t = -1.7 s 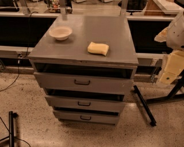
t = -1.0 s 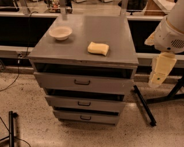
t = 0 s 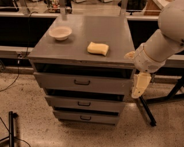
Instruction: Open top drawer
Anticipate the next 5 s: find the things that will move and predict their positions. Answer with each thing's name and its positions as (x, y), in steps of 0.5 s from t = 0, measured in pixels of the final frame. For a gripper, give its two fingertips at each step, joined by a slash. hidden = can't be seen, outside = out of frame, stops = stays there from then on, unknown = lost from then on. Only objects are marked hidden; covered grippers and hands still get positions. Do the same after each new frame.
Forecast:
robot gripper with yellow fingers: (124, 57)/(135, 97) (118, 62)/(127, 101) (112, 66)/(119, 105) (108, 70)/(115, 107) (103, 70)/(110, 106) (99, 70)/(105, 103) (94, 69)/(100, 101) (86, 68)/(93, 99) (81, 70)/(88, 99) (78, 72)/(84, 100) (78, 75)/(82, 95)

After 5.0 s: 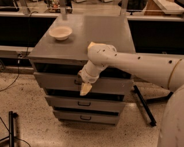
gray drawer with black handle: (83, 80) (82, 83) (82, 86) (81, 88) stops
robot gripper with yellow fingers: (78, 75)/(82, 95) (78, 83)/(82, 95) (78, 86)/(83, 100) (78, 87)/(85, 105) (78, 84)/(85, 103) (81, 83)/(86, 99) (88, 87)/(90, 89) (87, 87)/(89, 90) (85, 85)/(87, 87) (82, 84)/(85, 86) (80, 85)/(83, 87)

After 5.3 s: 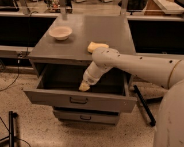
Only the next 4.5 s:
gray drawer with black handle: (81, 88) (81, 91) (80, 92) (80, 92) (80, 92) (80, 92) (80, 94) (79, 98) (78, 102) (78, 102)
robot gripper with yellow fingers: (79, 89)/(82, 91) (79, 95)/(82, 97) (78, 96)/(80, 98) (77, 95)/(80, 96) (76, 96)/(79, 97) (77, 99)/(80, 100) (74, 102)/(77, 104) (69, 109)/(72, 111) (67, 115)/(70, 116) (70, 110)/(72, 112)

